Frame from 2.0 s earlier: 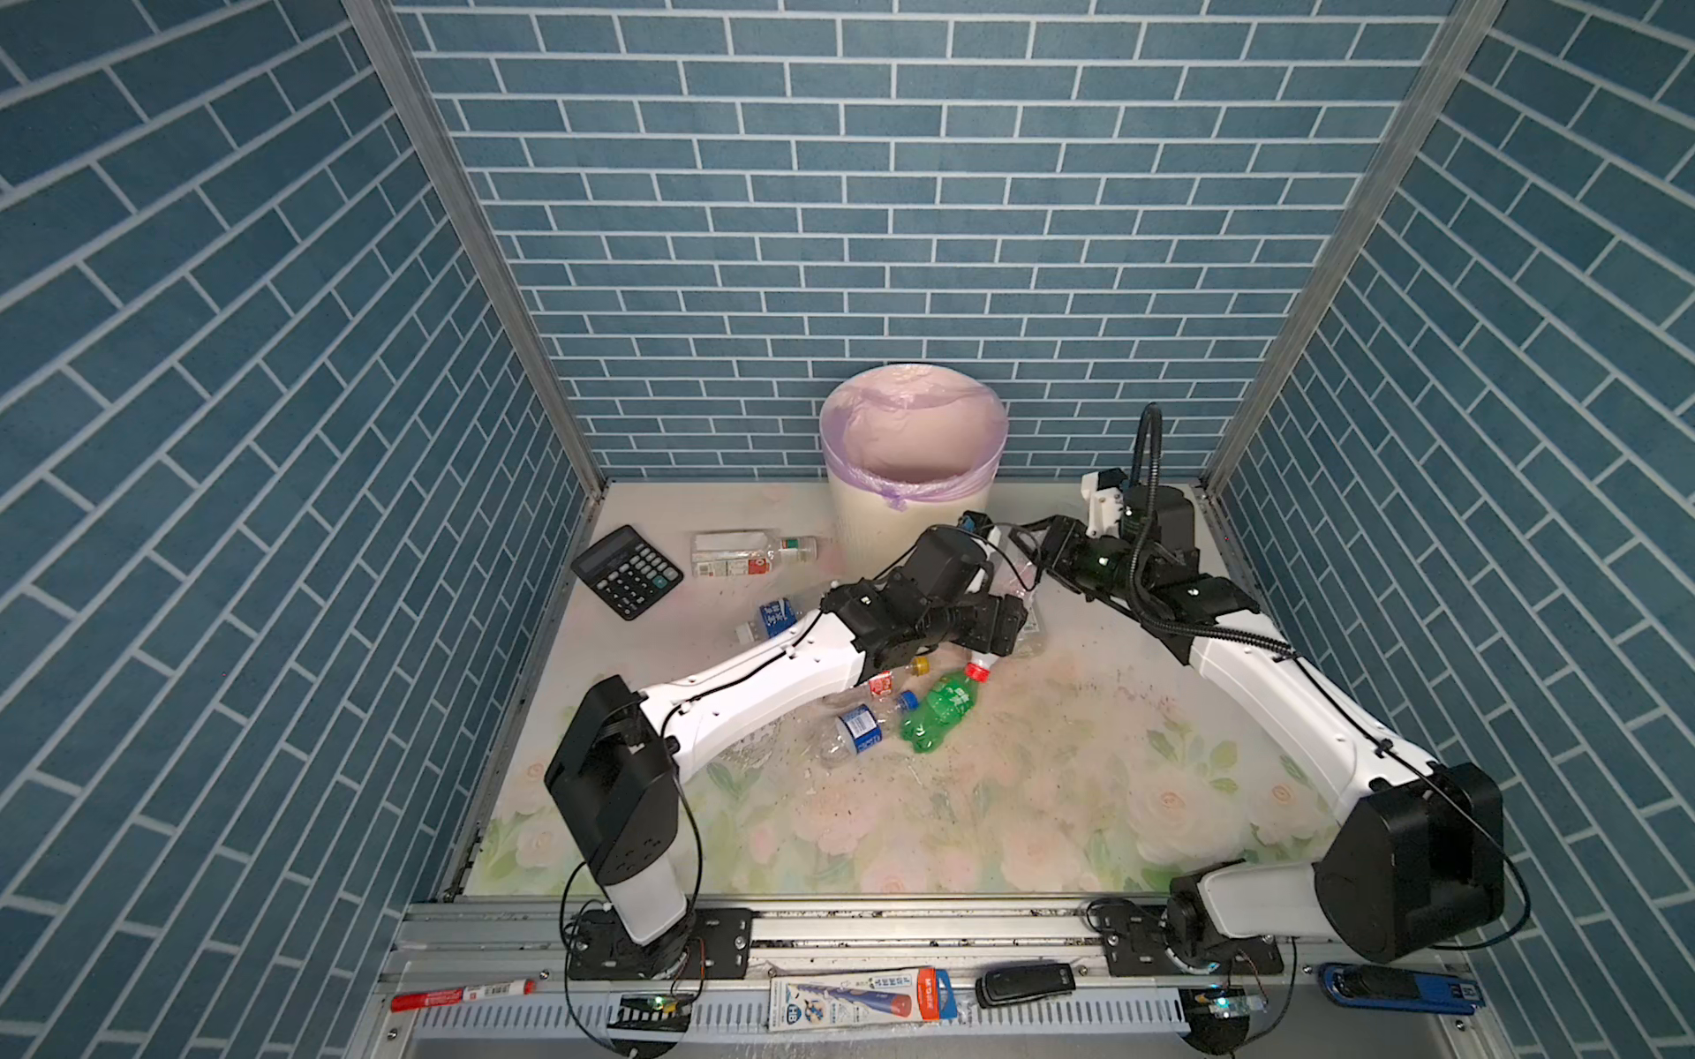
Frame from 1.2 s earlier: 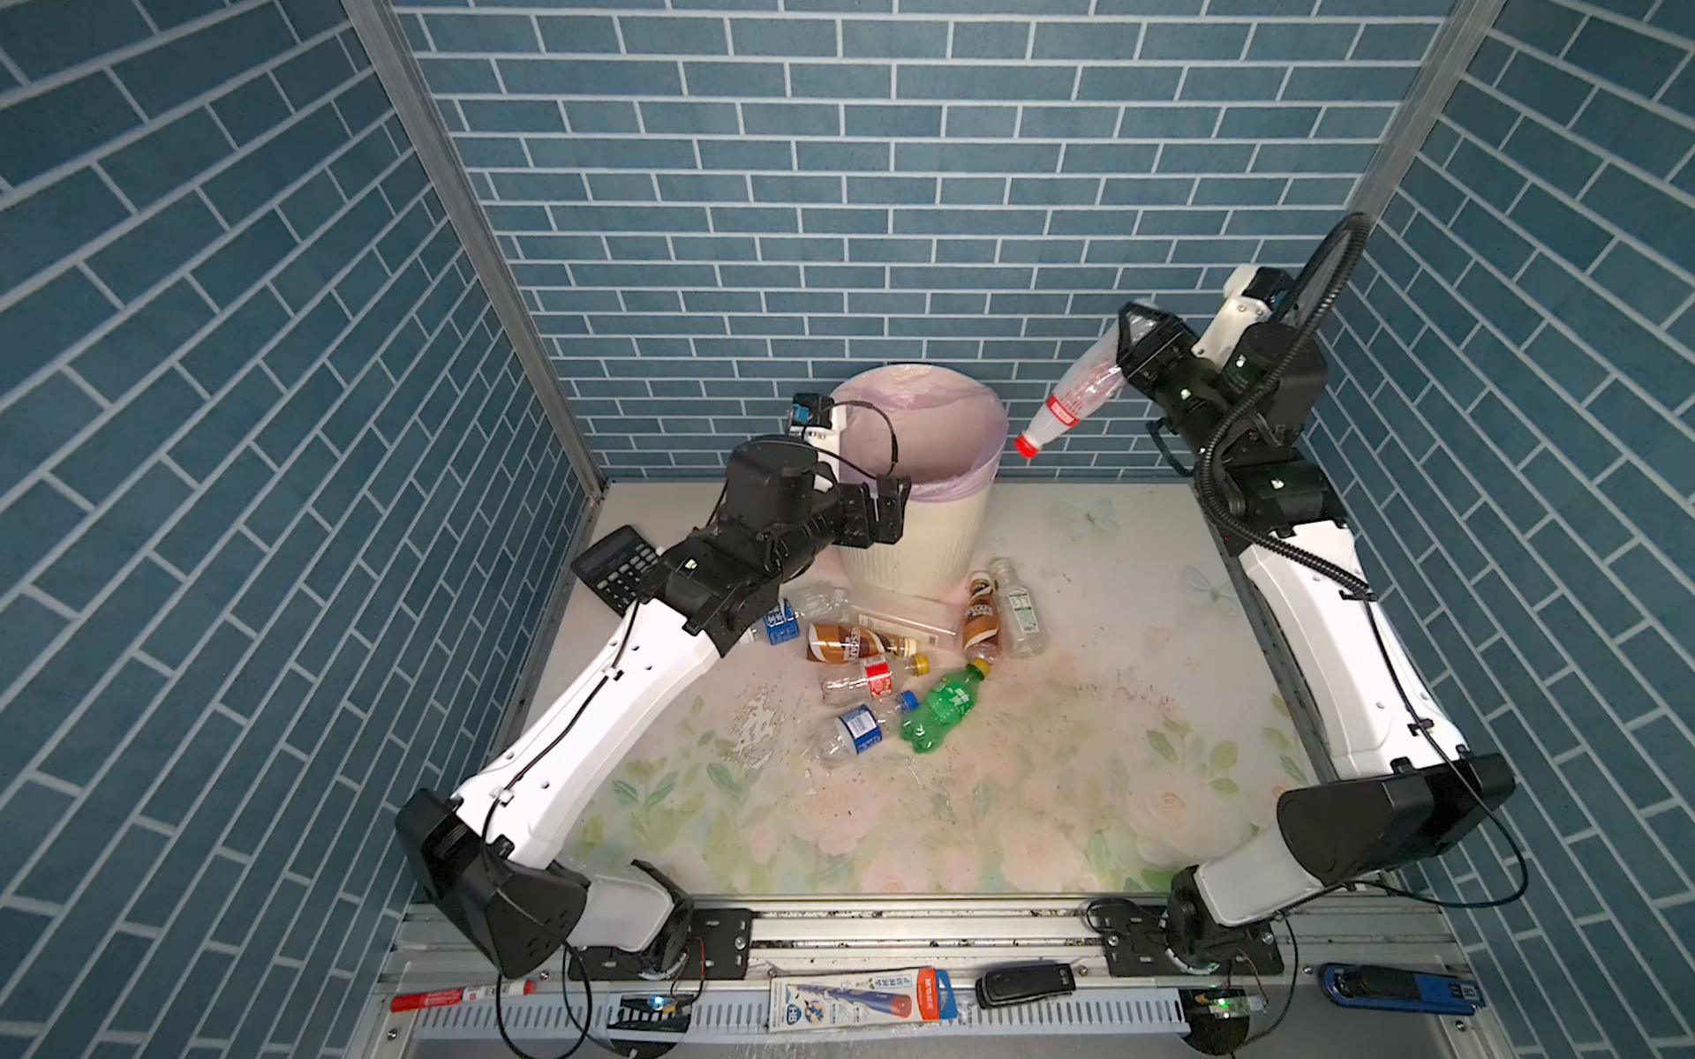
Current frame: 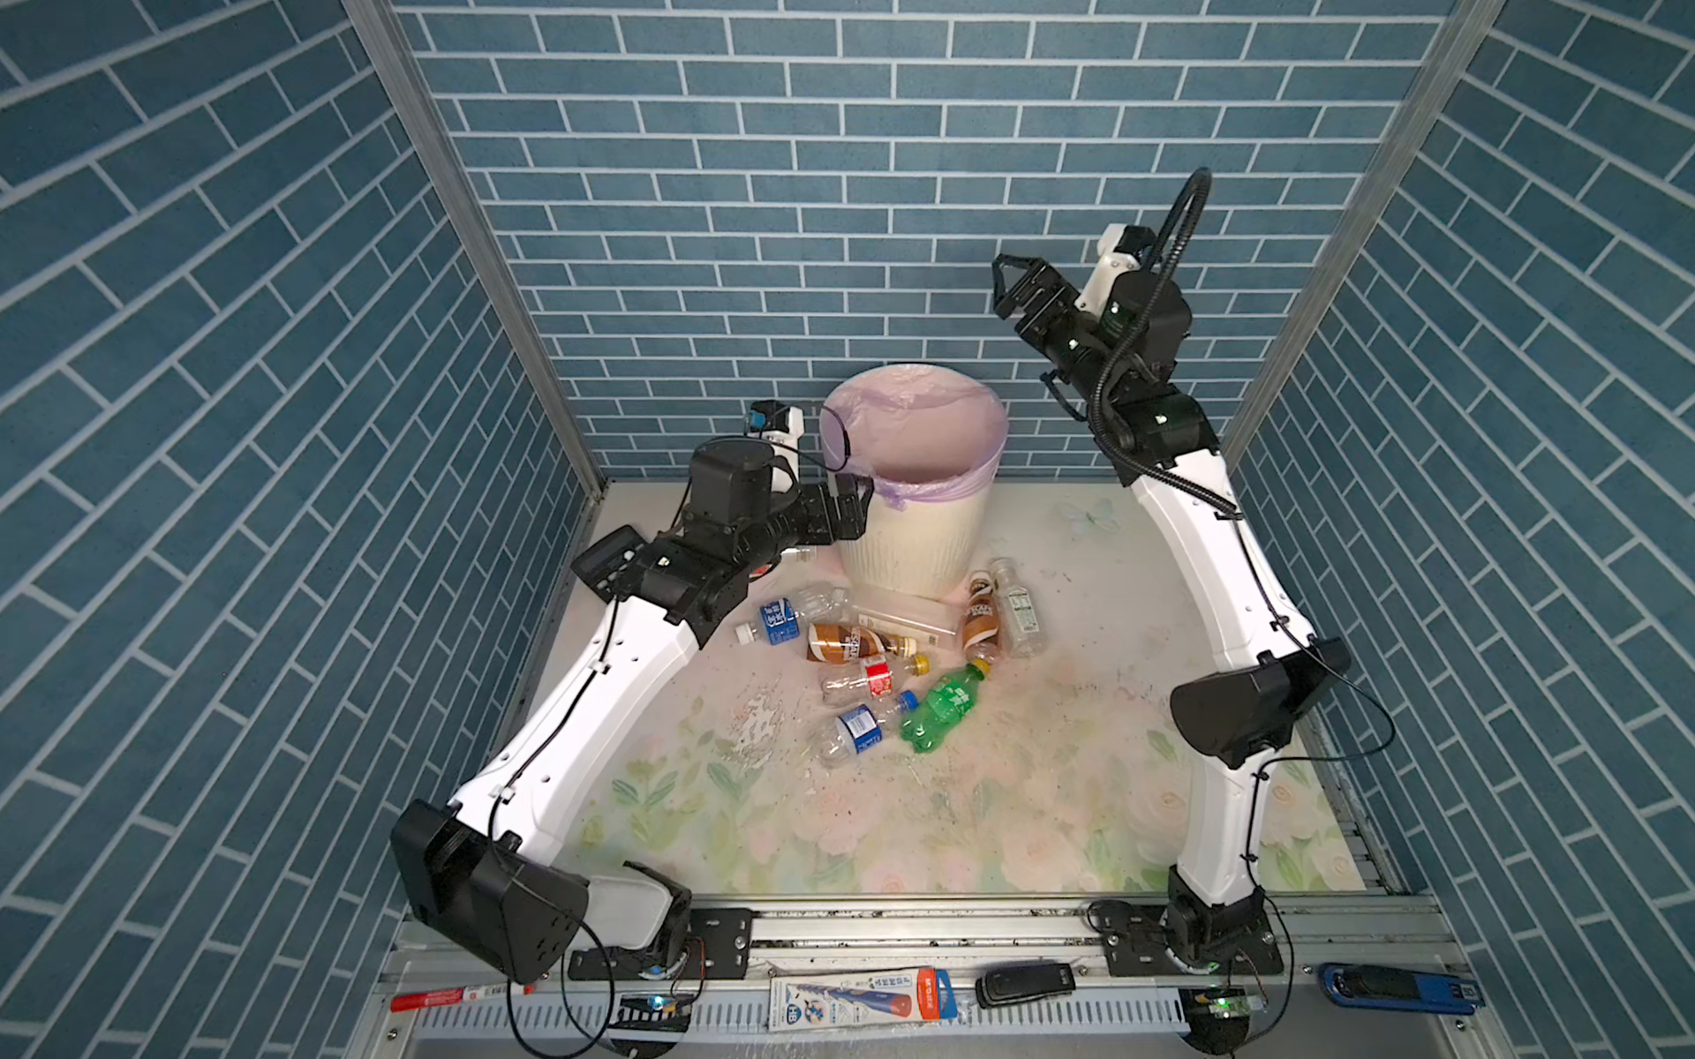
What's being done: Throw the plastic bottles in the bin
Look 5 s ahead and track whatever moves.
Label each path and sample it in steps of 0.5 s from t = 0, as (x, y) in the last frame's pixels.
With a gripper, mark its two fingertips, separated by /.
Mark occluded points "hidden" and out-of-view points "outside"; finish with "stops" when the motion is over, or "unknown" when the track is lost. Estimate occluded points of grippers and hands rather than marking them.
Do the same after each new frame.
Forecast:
square clear bottle with floral label: (752, 553) (752, 553) (752, 553) (752, 553) (752, 553) (752, 553) (760, 556) (762, 554) (765, 551) (765, 529) (777, 501)
robot's left gripper: (803, 486)/(871, 484) (777, 499)/(846, 489) (706, 542)/(754, 495) (705, 566)/(730, 507) (716, 584)/(729, 527) (723, 580)/(733, 525) (728, 584)/(735, 533) (732, 582)/(737, 544) (731, 570)/(737, 540) (728, 527)/(736, 497) (730, 475)/(749, 450)
robot's right gripper: (993, 262)/(1039, 299) (999, 298)/(1054, 326) (947, 431)/(1010, 422) (853, 552)/(907, 508) (832, 579)/(883, 530) (820, 595)/(868, 543) (822, 590)/(870, 537) (824, 586)/(872, 533) (829, 587)/(878, 536) (831, 575)/(884, 527) (827, 565)/(880, 521)

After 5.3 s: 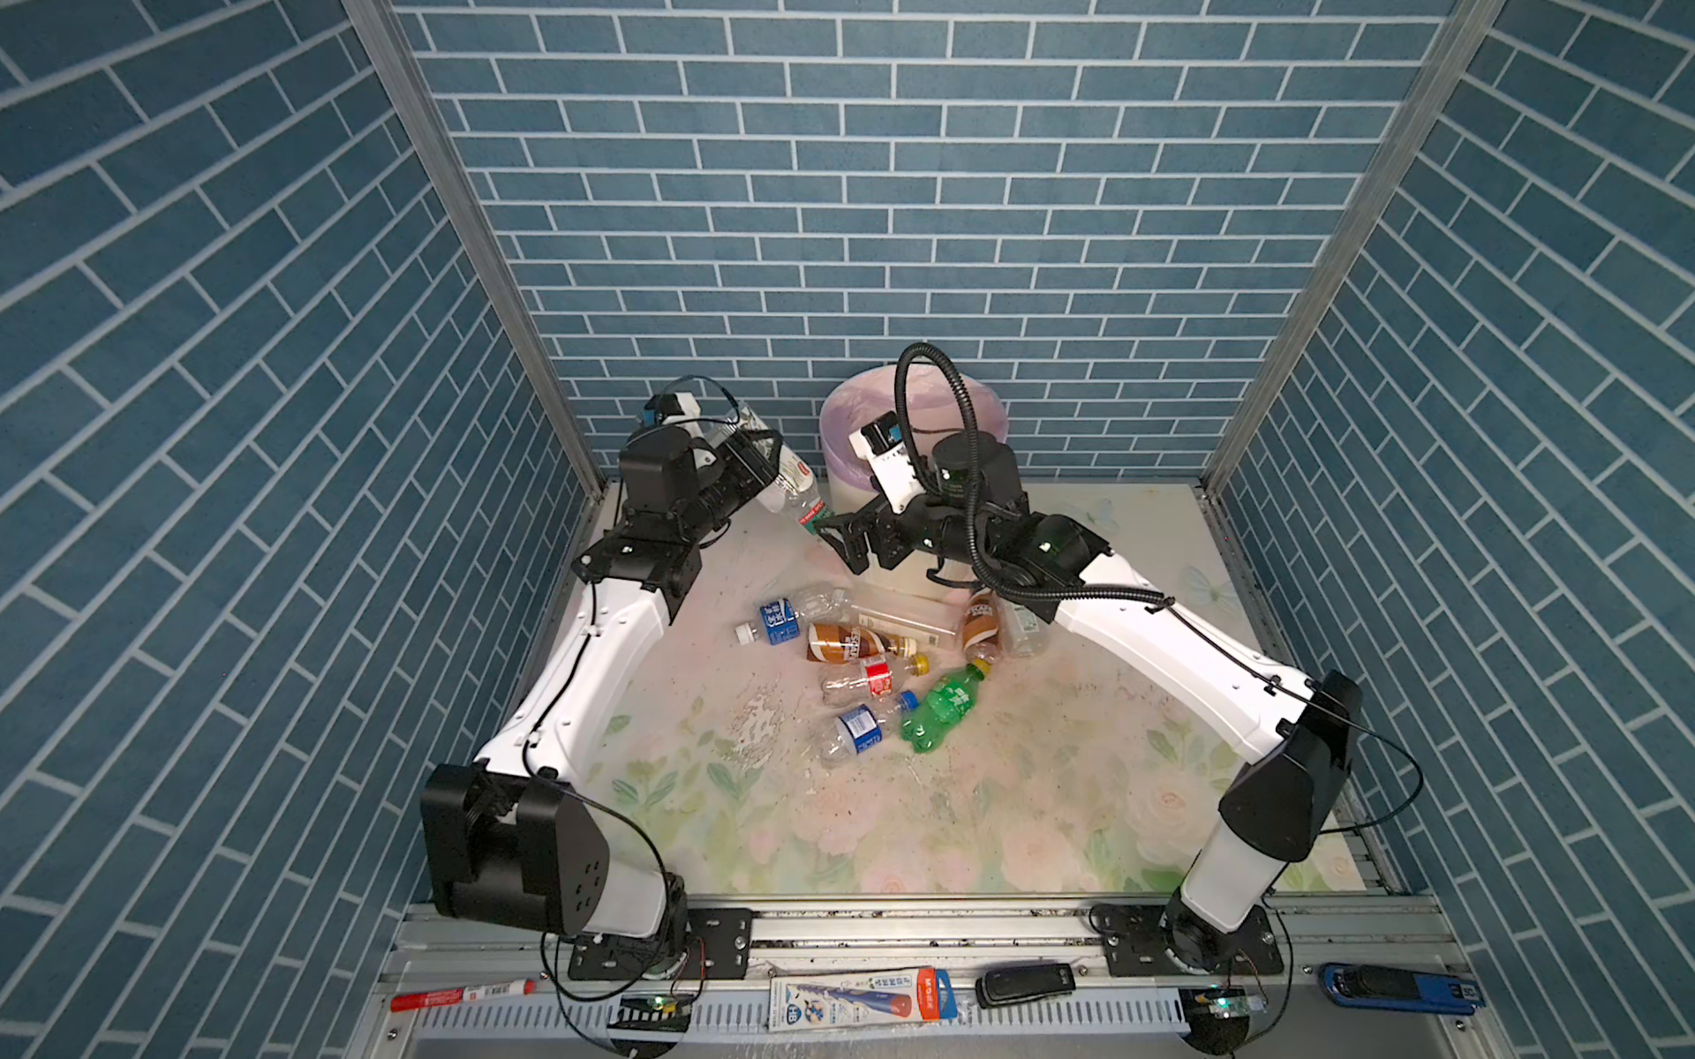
square clear bottle with floral label: (787, 482) (828, 468) (846, 460) (854, 452) (945, 363) (1037, 274) (1106, 210) (916, 426) hidden hidden hidden
robot's left gripper: (757, 455)/(779, 435) (810, 460)/(833, 444) (834, 450)/(859, 436) (831, 449)/(860, 429) (808, 440)/(849, 406) (789, 403)/(838, 382) (810, 402)/(865, 394) (809, 408)/(865, 401) (807, 422)/(864, 412) (769, 477)/(839, 467) (735, 573)/(801, 566)
robot's right gripper: (815, 525)/(870, 483) (818, 516)/(870, 479) (823, 499)/(862, 472) (828, 491)/(860, 469) (845, 495)/(876, 477) (926, 391)/(963, 376) (1060, 219)/(1110, 213) (907, 351)/(971, 341) (951, 307)/(1023, 297) (976, 397)/(1047, 381) (961, 503)/(1023, 482)

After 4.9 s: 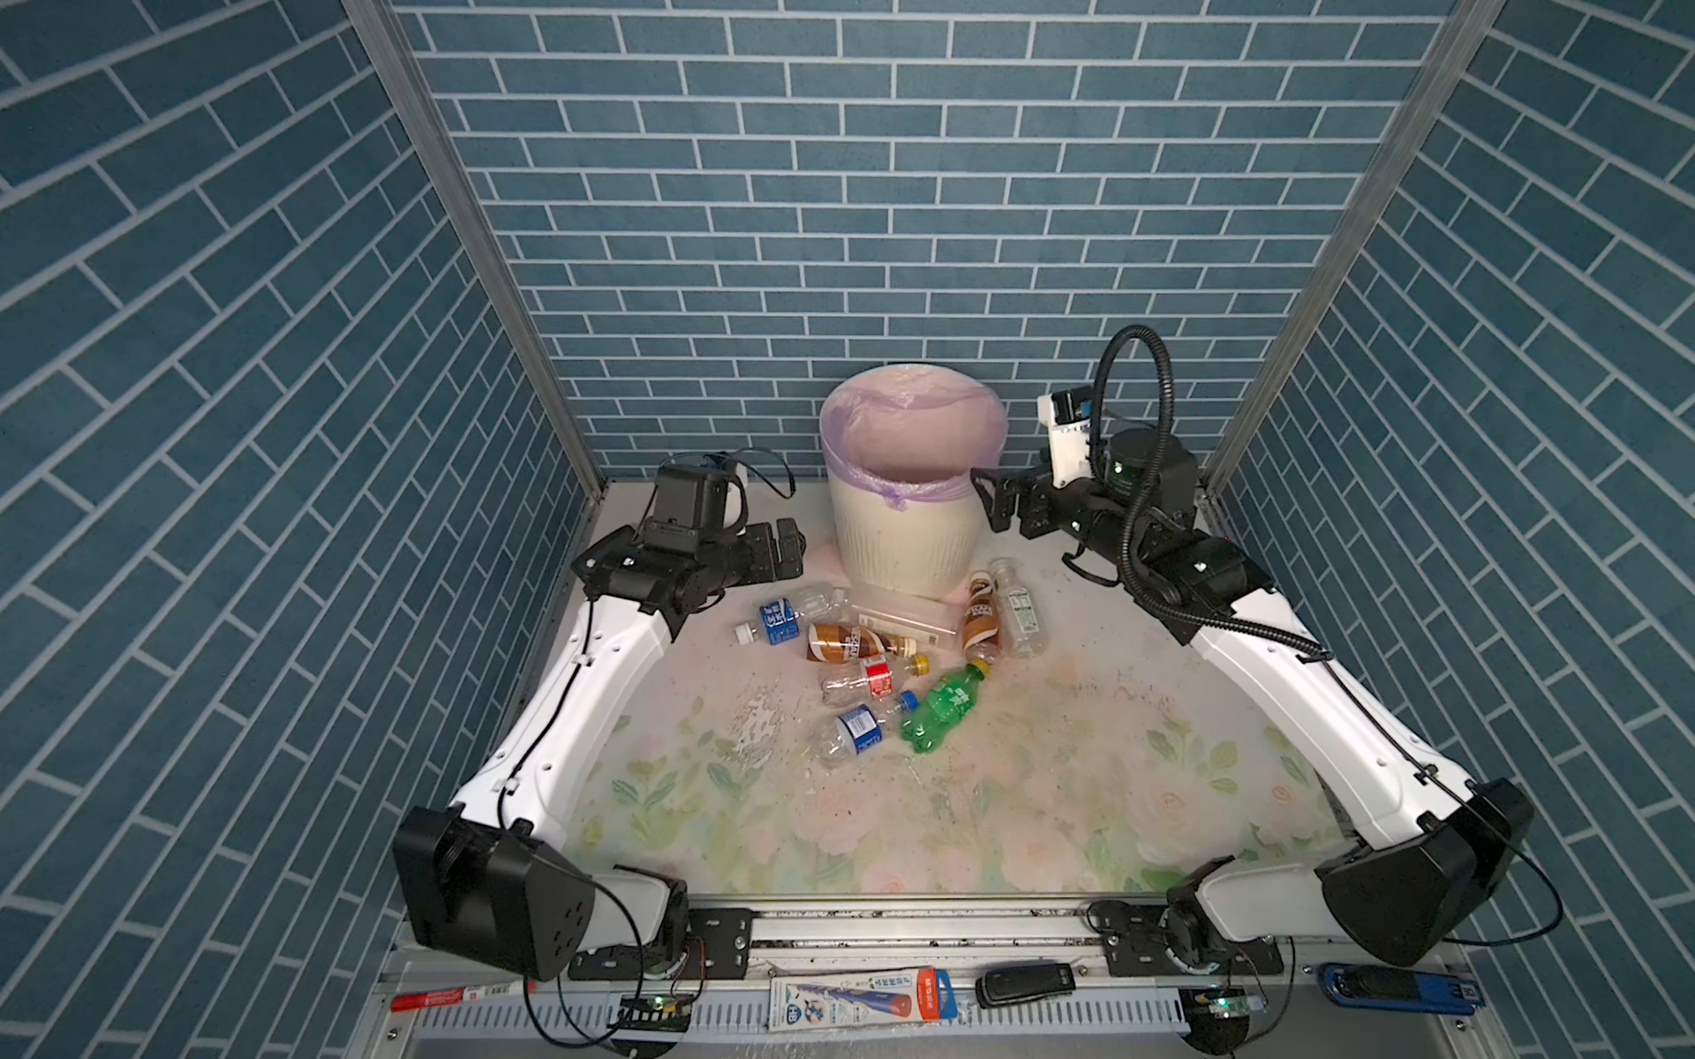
robot's left gripper: (738, 552)/(805, 543) (728, 609)/(793, 615) (741, 599)/(797, 619) (755, 604)/(803, 622) (761, 607)/(804, 623) (764, 609)/(802, 625) (764, 620)/(800, 636) (762, 623)/(803, 642) (765, 630)/(799, 645) (764, 637)/(797, 652) (759, 645)/(792, 659)
robot's right gripper: (972, 473)/(1038, 453) (933, 549)/(989, 528) (928, 553)/(982, 533) (929, 553)/(984, 533) (931, 554)/(987, 535) (931, 559)/(986, 541) stops

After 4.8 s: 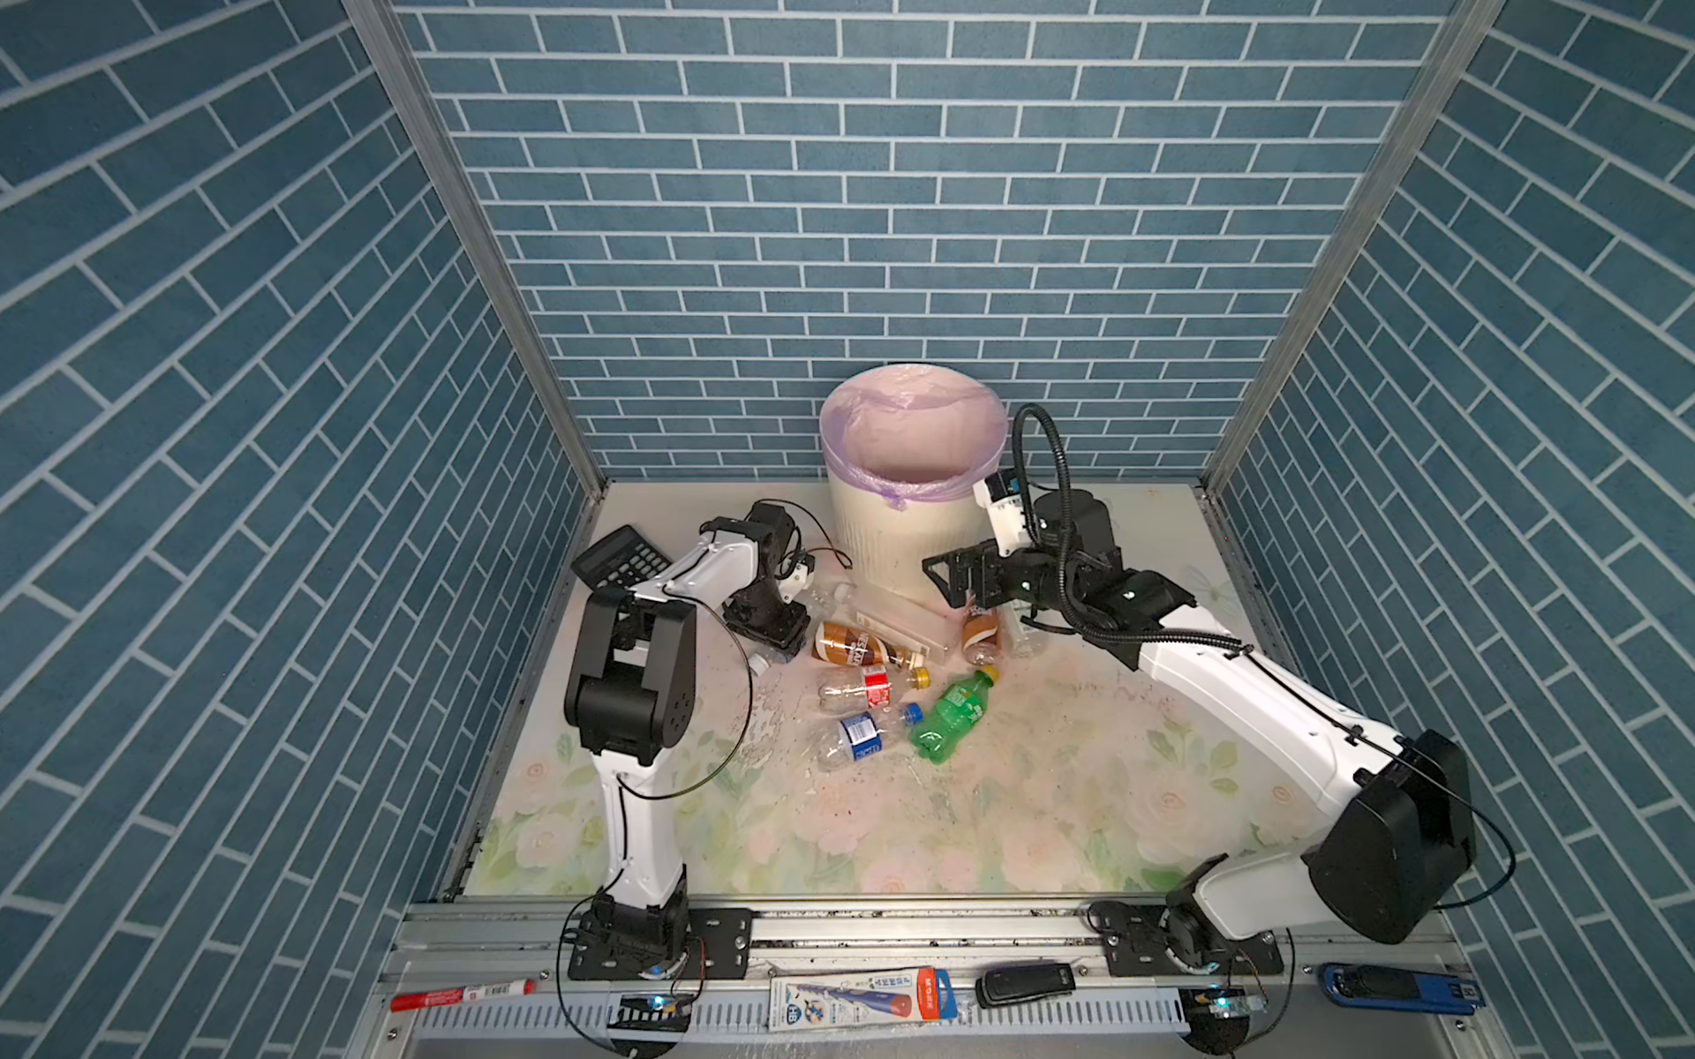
blue-label bottle with white cap: (795, 622) (787, 625) (768, 585) (792, 489) (894, 415) (964, 424) (966, 425) (968, 426) (993, 398) (1086, 308) (1041, 349)
robot's left gripper: (763, 640)/(796, 654) (753, 643)/(787, 656) (739, 604)/(776, 614) (756, 507)/(796, 517) (882, 421)/(918, 442) (945, 434)/(978, 458) (948, 441)/(981, 464) (945, 441)/(979, 464) (917, 442)/(974, 484) (896, 438)/(958, 481) (893, 448)/(954, 490)
robot's right gripper: (924, 565)/(978, 549) (923, 565)/(977, 549) (924, 567)/(978, 553) (928, 516)/(983, 504) (941, 416)/(997, 404) (946, 414)/(999, 404) (959, 399)/(996, 396) (959, 397)/(983, 394) (982, 377)/(1006, 377) (1098, 274)/(1129, 277) (1044, 242)/(1081, 254)

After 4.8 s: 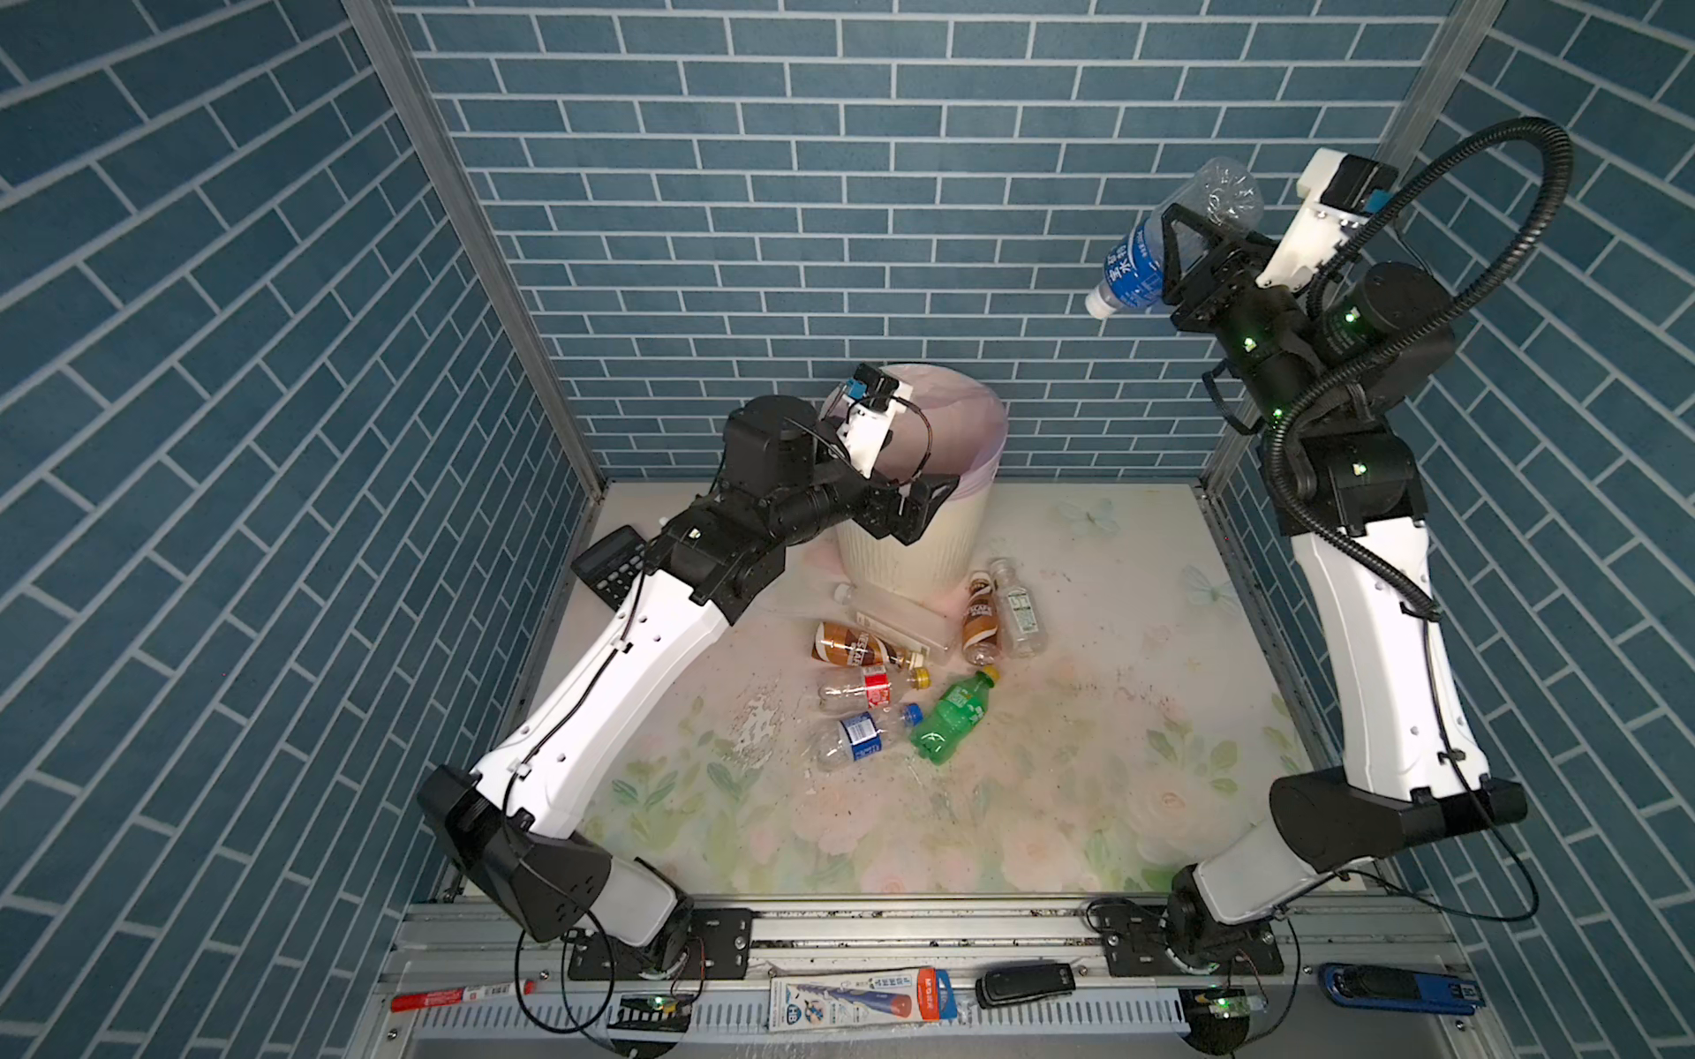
blue-label bottle with white cap: (1173, 238) (908, 461) hidden hidden hidden hidden hidden hidden hidden hidden hidden
robot's left gripper: (895, 437)/(957, 481) (887, 451)/(949, 493) (887, 458)/(949, 498) (878, 480)/(940, 513) (842, 546)/(907, 561) (817, 670)/(877, 677) (805, 719)/(864, 726) (819, 727)/(873, 740) (835, 729)/(881, 744) (840, 736)/(877, 750) (856, 734)/(891, 747)
robot's right gripper: (1162, 215)/(1195, 222) (943, 342)/(994, 356) (992, 286)/(1047, 301) (993, 331)/(1048, 345) (1021, 402)/(1076, 412) (1019, 534)/(1074, 537) (991, 615)/(1045, 612) (984, 619)/(1039, 616) (987, 621)/(1043, 621) (990, 622)/(1048, 623) (974, 594)/(1031, 596)

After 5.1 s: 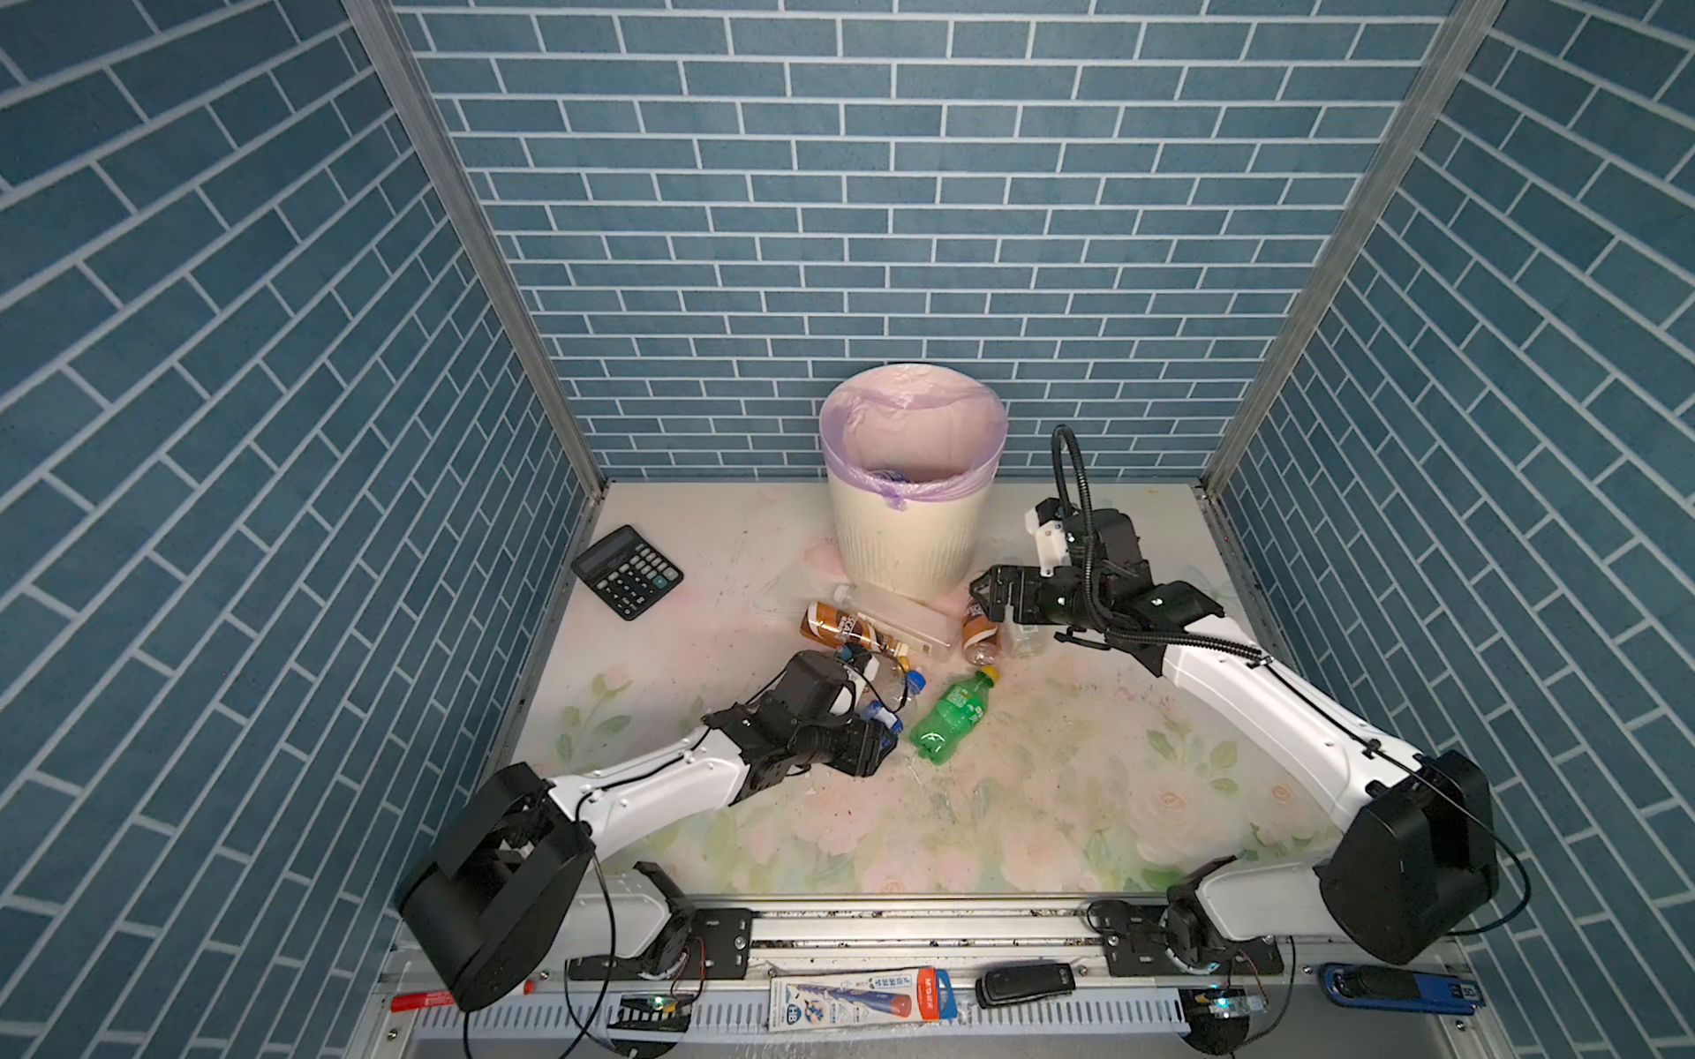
blue-label bottle with blue cap: (879, 723) (908, 664) (935, 638) (959, 632) (973, 615) (977, 606) (1061, 460) (1165, 281) (1071, 354) (976, 427) (919, 471)
robot's left gripper: (862, 731)/(896, 744) (887, 678)/(922, 689) (923, 645)/(956, 656) (948, 632)/(982, 645) (954, 623)/(990, 636) (939, 607)/(997, 628) (938, 536)/(1003, 566) (922, 473)/(993, 508) (886, 478)/(957, 508) (884, 492)/(953, 518) (881, 501)/(949, 525)
robot's right gripper: (972, 588)/(1029, 590) (971, 574)/(1023, 580) (967, 565)/(1008, 575) (973, 567)/(1003, 575) (983, 561)/(997, 567) (988, 562)/(1003, 567) (1057, 400)/(1076, 406) (1223, 213)/(1250, 222) (957, 313)/(1016, 324) (1005, 273)/(1072, 285) (995, 317)/(1061, 327)

